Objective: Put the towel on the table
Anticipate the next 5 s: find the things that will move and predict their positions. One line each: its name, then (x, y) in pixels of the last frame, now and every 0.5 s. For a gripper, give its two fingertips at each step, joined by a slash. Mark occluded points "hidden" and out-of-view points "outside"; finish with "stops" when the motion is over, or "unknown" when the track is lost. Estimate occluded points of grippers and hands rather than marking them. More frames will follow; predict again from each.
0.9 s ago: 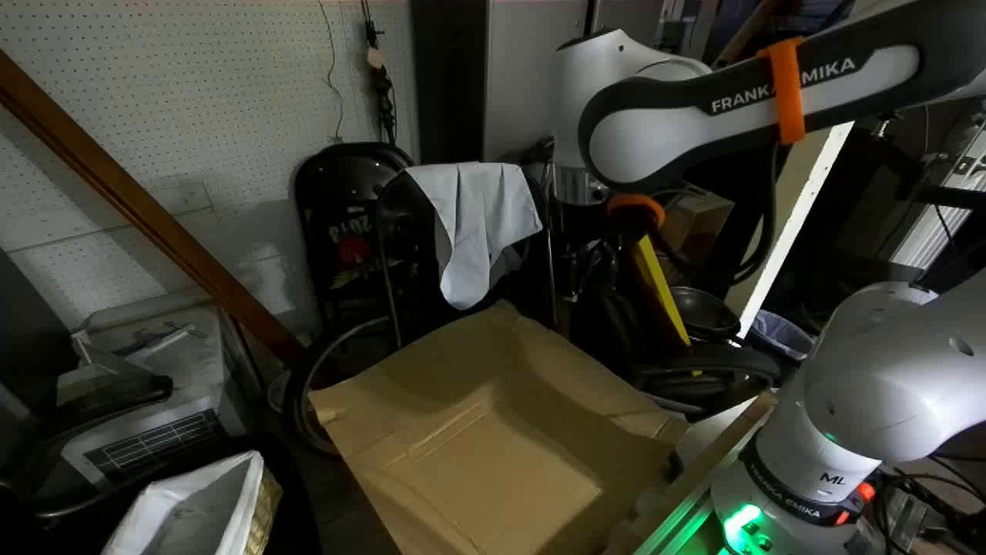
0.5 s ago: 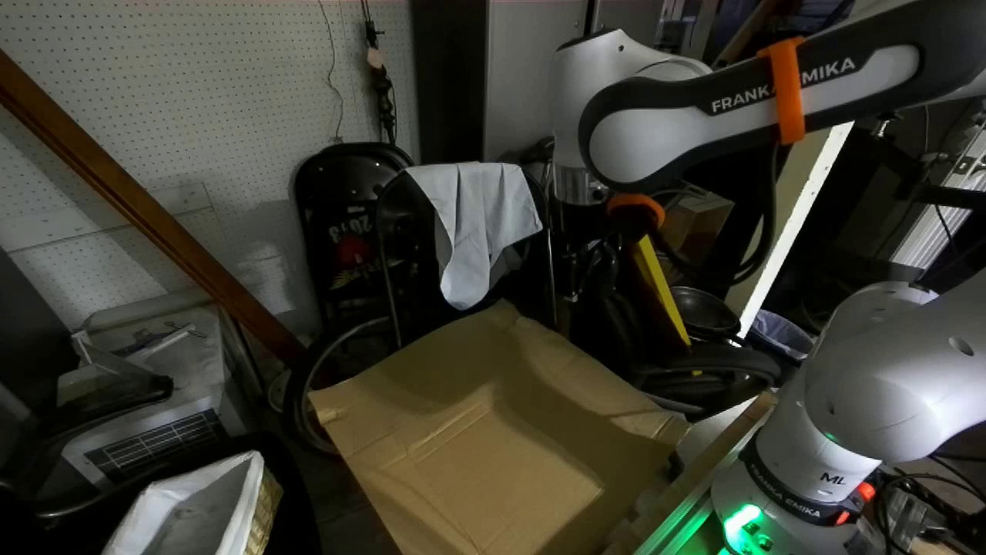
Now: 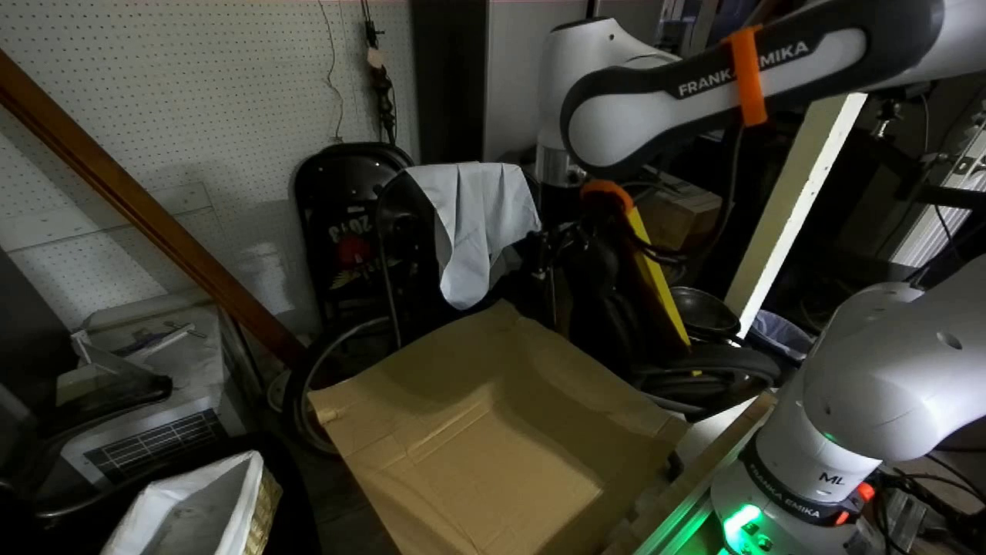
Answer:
light grey towel: (478, 225) (478, 225) (478, 225) (478, 225) (478, 225) (478, 225) (478, 225) (476, 226) (465, 221) (435, 203) (376, 189)
gripper: (577, 263)/(544, 286) (498, 209)/(461, 227) (467, 165)/(431, 183) (452, 158)/(417, 176) (449, 162)/(415, 180) (449, 168)/(418, 187) (447, 172)/(427, 185) (436, 178)/(432, 180) (429, 148)/(428, 149) (403, 65)/(402, 65) outside

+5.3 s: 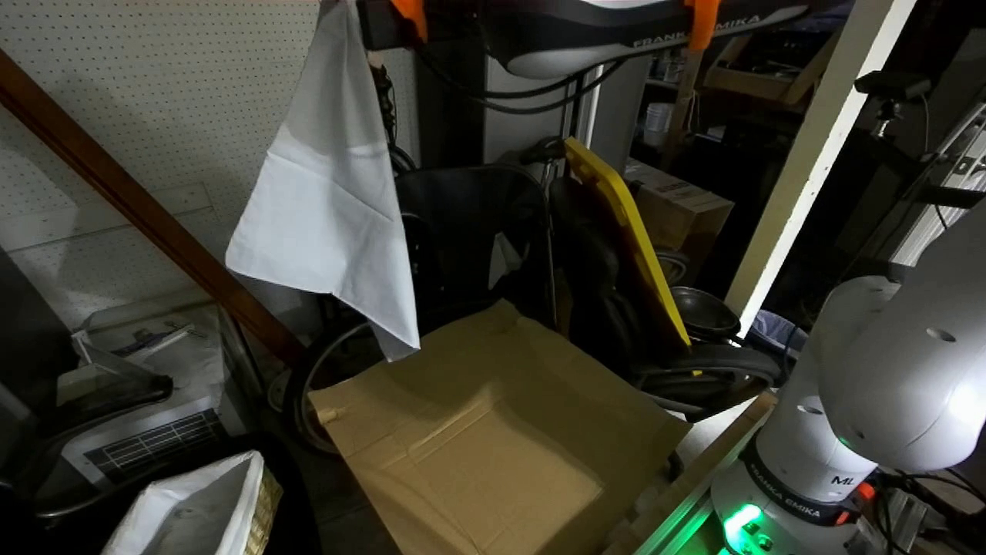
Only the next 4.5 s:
light grey towel: (331, 200) (408, 253) (431, 231) (455, 288) (481, 318) (490, 333) (488, 337) stops
gripper: outside (383, 43)/(382, 43) (433, 101)/(432, 101) (469, 157)/(468, 157) (501, 221)/(500, 221) (527, 268)/(526, 268) (535, 300)/(534, 301) (538, 306)/(533, 309) (545, 270)/(520, 285) (546, 231)/(507, 251)

